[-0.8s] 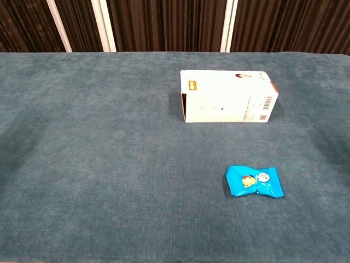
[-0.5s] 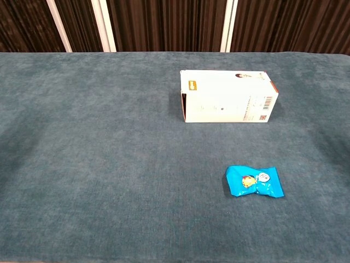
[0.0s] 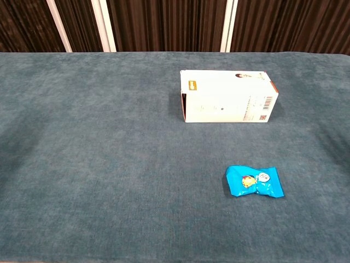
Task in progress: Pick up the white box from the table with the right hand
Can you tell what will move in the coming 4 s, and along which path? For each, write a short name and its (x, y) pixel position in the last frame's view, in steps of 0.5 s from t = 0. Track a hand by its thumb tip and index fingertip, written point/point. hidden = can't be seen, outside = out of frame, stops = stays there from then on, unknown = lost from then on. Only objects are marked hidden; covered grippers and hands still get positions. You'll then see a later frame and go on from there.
white cardboard box: (227, 96) (227, 96) (227, 96) (227, 96) (227, 96) (227, 96) (227, 97) (219, 91) (211, 56)
right robot hand: outside outside outside (266, 95)/(243, 43) (239, 101)/(216, 57) (230, 106)/(208, 67) (224, 109)/(205, 73) (215, 104)/(201, 67) (208, 69)/(201, 25)

